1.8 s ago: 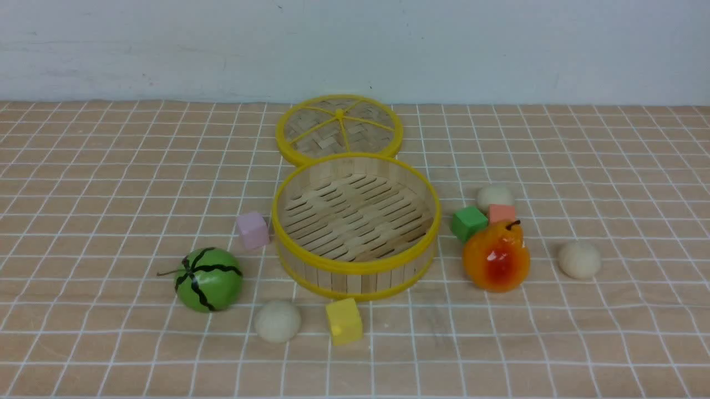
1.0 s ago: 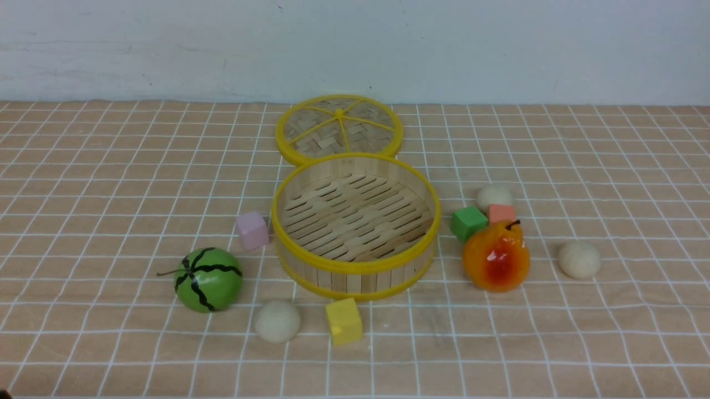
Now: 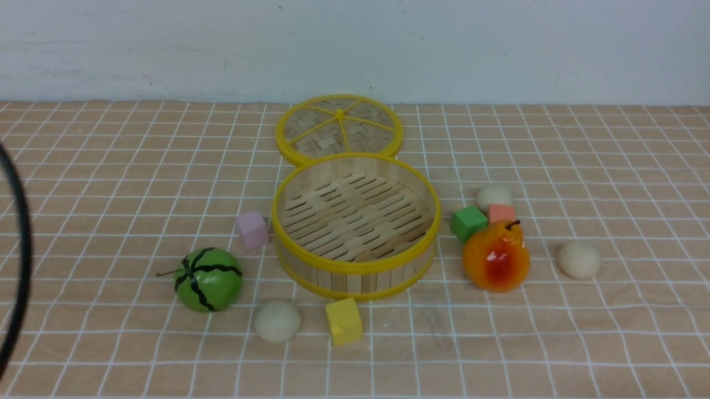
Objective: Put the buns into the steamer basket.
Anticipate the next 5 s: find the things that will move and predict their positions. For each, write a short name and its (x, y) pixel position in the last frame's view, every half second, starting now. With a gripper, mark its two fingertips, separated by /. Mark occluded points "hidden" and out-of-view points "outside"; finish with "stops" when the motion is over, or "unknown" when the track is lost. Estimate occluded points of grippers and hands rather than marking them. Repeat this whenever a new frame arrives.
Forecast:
white bun: (277, 320) (277, 320) (277, 320) (277, 320) (299, 282) (320, 245) (328, 228) stops
robot's left gripper: outside (186, 255)/(212, 255) (256, 292)/(279, 293) (266, 311)/(283, 312) (286, 248)/(286, 248) (329, 198)/(329, 198) (301, 184)/(332, 182) (25, 75)/(41, 74) outside outside outside

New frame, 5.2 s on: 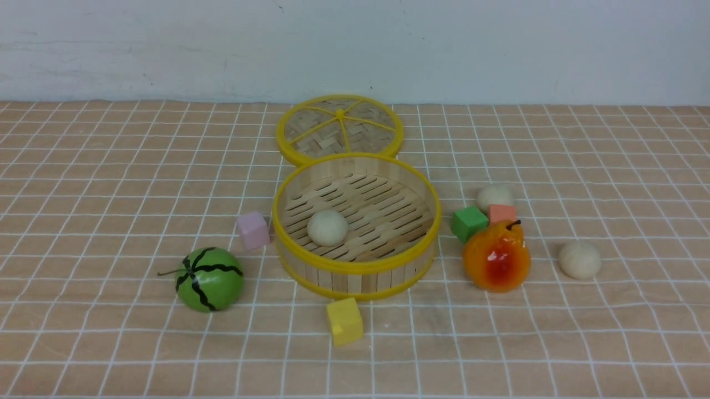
robot's right gripper: outside outside outside outside outside outside (637, 273)/(661, 277) (569, 301)/(590, 300) (568, 233)/(589, 232) (563, 237)/(583, 234) (568, 247)/(588, 243)

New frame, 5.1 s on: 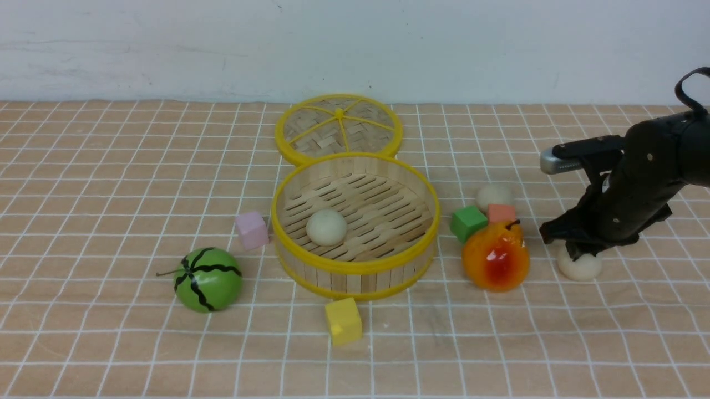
white bun: (580, 260) (580, 260) (537, 177) (387, 192) (380, 214) stops
white bun: (495, 199) (495, 199) (495, 199) (495, 199) (495, 199) (495, 199) (495, 199) (494, 199) (480, 189) (419, 155) (368, 185)
robot's right gripper: (568, 250)/(587, 246) (577, 249)/(578, 249) (541, 164)/(542, 164) (394, 177)/(395, 177) (381, 189)/(401, 188) (466, 139)/(488, 140) (495, 166)/(514, 164) (488, 186)/(507, 184) (496, 187)/(498, 187) (400, 145)/(401, 145) (358, 180)/(362, 179)

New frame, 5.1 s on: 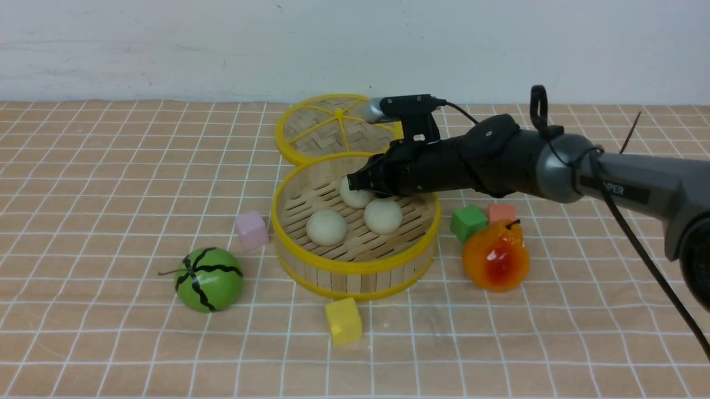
robot's right gripper: (358, 180)/(364, 178) (350, 133)/(372, 122) (630, 45)/(656, 42) outside outside outside outside outside stops

